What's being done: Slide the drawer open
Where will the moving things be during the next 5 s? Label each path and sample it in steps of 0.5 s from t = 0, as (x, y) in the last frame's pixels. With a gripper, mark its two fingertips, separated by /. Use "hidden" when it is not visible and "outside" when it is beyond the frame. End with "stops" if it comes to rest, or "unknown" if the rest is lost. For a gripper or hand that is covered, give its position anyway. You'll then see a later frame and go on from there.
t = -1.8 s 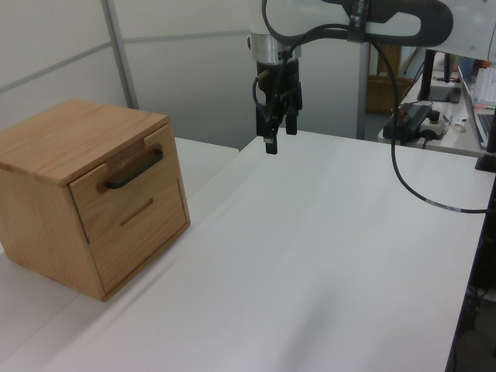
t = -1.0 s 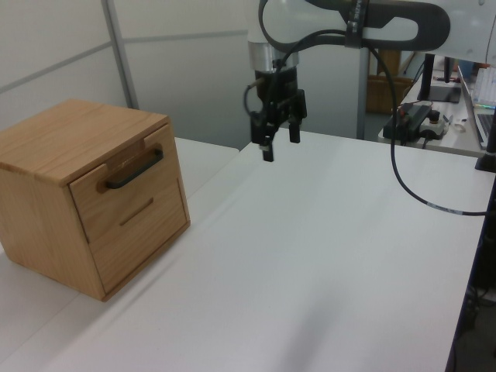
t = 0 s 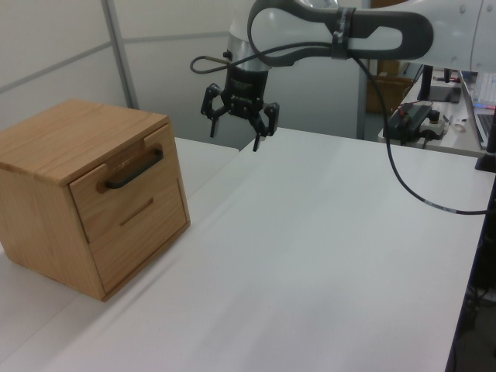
wooden drawer with black handle: (96, 174) (96, 174) (96, 174) (96, 174) (98, 174) (103, 176) (110, 178) (120, 182) (133, 186) (146, 192) (160, 197)
gripper: (254, 150)/(215, 137) (217, 165)/(181, 148) (190, 173)/(156, 154) (175, 180)/(144, 162) (166, 179)/(144, 166) (157, 179)/(154, 176) (158, 183)/(157, 182) (170, 186)/(168, 185) (187, 191)/(185, 190) (202, 195)/(200, 194) (220, 201)/(218, 200)

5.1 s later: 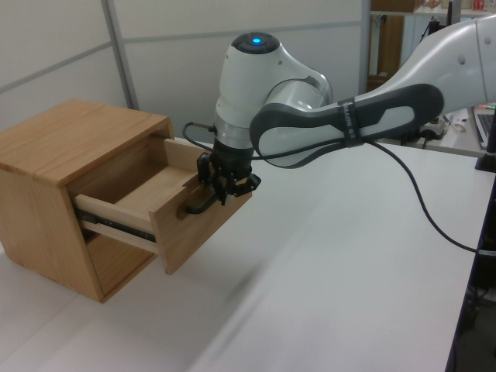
wooden drawer with black handle: (164, 198) (174, 202) (174, 204) (172, 203) stops
gripper: (224, 202)/(222, 201) (235, 206)/(233, 205) (244, 214)/(234, 211) (258, 216)/(225, 207) (256, 197)/(214, 186) (263, 194)/(220, 199) (271, 177)/(238, 195) (271, 176)/(242, 196) (270, 173)/(242, 193) (272, 173)/(244, 193) (276, 174)/(249, 195)

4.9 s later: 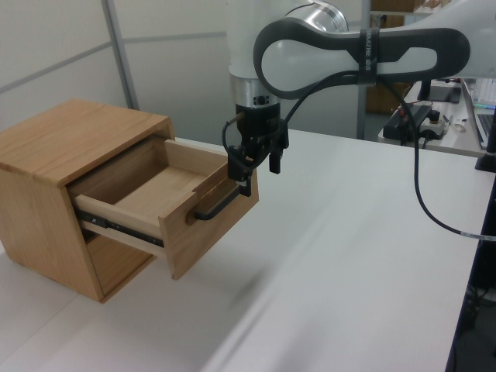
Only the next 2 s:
gripper: (274, 173)/(247, 194) (281, 176)/(255, 198) stops

